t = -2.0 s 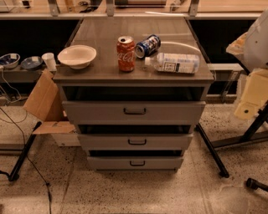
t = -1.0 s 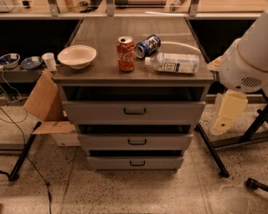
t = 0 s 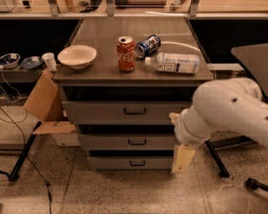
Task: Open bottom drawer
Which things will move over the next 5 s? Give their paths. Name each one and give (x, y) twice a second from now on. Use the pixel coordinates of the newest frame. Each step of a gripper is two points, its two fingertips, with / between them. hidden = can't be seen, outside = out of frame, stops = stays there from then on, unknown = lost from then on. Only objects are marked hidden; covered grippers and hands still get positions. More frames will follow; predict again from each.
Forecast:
robot gripper with yellow fingers: (170, 115)/(177, 171) (157, 131)/(161, 183) (144, 143)/(145, 189) (137, 151)/(135, 193) (132, 158)/(127, 196) (130, 161)/(122, 197) (130, 163)/(121, 197) (131, 163)/(120, 197) (131, 163)/(121, 195) (133, 162)/(124, 194) (134, 162)/(127, 193)

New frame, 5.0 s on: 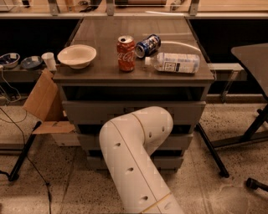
robot gripper with yellow fingers: (134, 162)/(127, 193) (135, 162)/(129, 192) (136, 162)/(130, 191) (136, 162)/(131, 191) (136, 161)/(131, 191) (137, 162)/(131, 191) (137, 162)/(131, 191) (137, 163)/(130, 192) (137, 164)/(130, 194) (137, 165)/(130, 195) (137, 168)/(130, 198)

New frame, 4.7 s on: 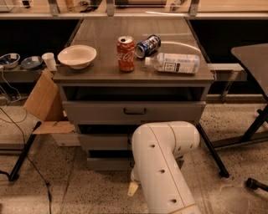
gray drawer with black handle: (136, 161) (136, 163) (136, 164) (136, 165) (136, 166) (136, 166) (137, 167) (136, 167) (137, 169) stops
robot gripper with yellow fingers: (137, 165)/(130, 195) (137, 169)/(130, 200) (137, 172)/(130, 202) (137, 173)/(130, 204) (137, 175)/(130, 205) (137, 176)/(130, 206) (138, 177)/(130, 208) (137, 179)/(130, 210) (137, 183)/(129, 212) (135, 185)/(126, 212) (133, 187)/(123, 212)

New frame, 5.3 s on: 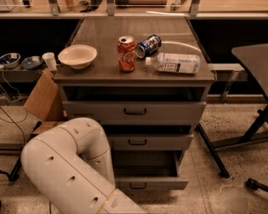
robot gripper with yellow fingers: (124, 195)/(112, 212) (120, 197)/(109, 212) (119, 198)/(108, 212) (119, 197)/(108, 212) (119, 195)/(108, 212) (118, 190)/(108, 212) (117, 186)/(107, 212) (117, 181)/(106, 212) (116, 175)/(106, 210) (112, 169)/(103, 203) (107, 164)/(99, 196)

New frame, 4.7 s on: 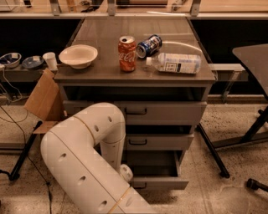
robot gripper with yellow fingers: (110, 166)/(101, 200) (106, 163)/(97, 195) (104, 160)/(96, 192) (104, 159)/(96, 190) (104, 158)/(97, 188) (104, 161)/(98, 189) (104, 165)/(98, 192) (104, 171)/(98, 197) (104, 176)/(98, 203) (104, 180)/(99, 207) (105, 183)/(99, 210)

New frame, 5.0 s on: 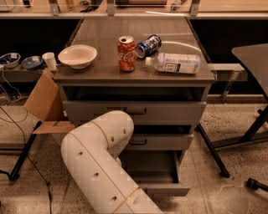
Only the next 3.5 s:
gray drawer with black handle: (137, 174) (137, 175) (137, 177) (137, 179) (137, 181) stops
robot gripper with yellow fingers: (105, 183)/(99, 210) (105, 185)/(99, 212) (105, 189)/(99, 212) (105, 194)/(99, 212) (104, 198)/(98, 212) (105, 194)/(99, 212) (106, 189)/(100, 212) (106, 186)/(100, 212)

